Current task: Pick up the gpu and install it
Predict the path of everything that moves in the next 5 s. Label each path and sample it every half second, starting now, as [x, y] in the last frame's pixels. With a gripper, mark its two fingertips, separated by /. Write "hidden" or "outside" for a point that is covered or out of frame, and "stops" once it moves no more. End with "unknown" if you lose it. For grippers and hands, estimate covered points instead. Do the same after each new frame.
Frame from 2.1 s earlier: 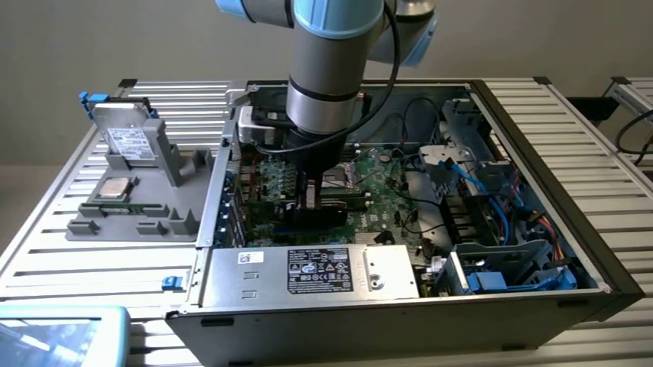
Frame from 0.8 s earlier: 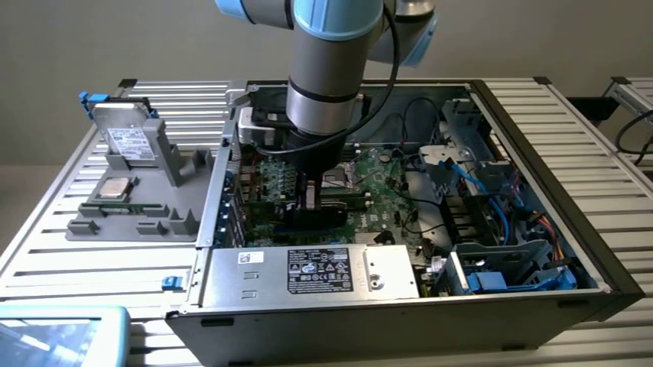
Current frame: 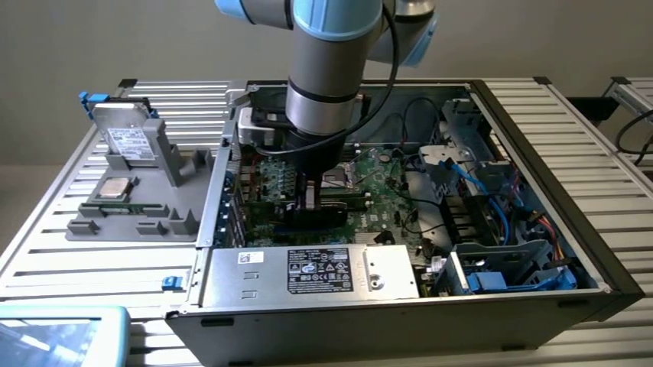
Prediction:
gripper: [299, 212]/[300, 221] [299, 212]/[300, 221] [299, 212]/[300, 222] [299, 212]/[300, 222] [299, 212]/[300, 222] [300, 205]/[301, 219] [302, 196]/[302, 210] [302, 186]/[302, 200] [301, 179]/[302, 192] stops

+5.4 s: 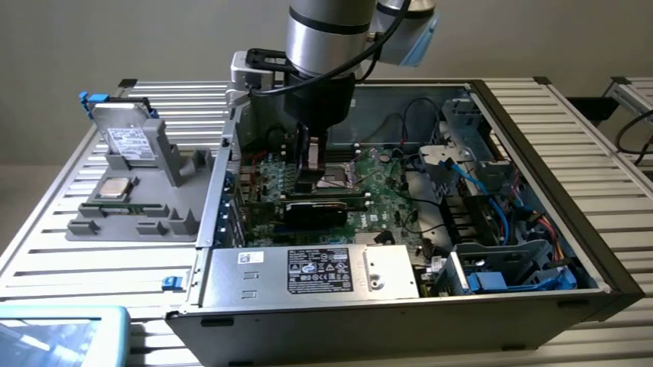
gripper: [301, 181]/[302, 190] [300, 186]/[300, 187] [297, 188]/[297, 189] [295, 189]/[295, 190] [294, 189]/[294, 190] [300, 189]/[300, 189] [296, 190]/[296, 191] [293, 192]/[293, 193] [292, 195]/[292, 195] [292, 197]/[292, 198] [291, 200]/[291, 201]

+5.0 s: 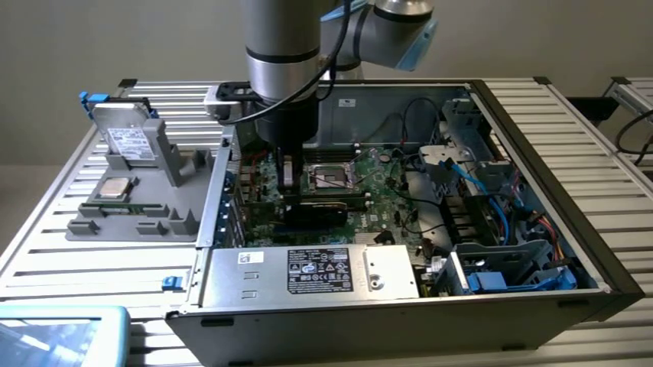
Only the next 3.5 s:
gripper: [291, 200]/[291, 201] [291, 202]/[291, 203] [299, 195]/[299, 196] [306, 196]/[306, 197] [306, 200]/[306, 201] [305, 197]/[305, 198] [305, 190]/[305, 191] [304, 190]/[305, 191]

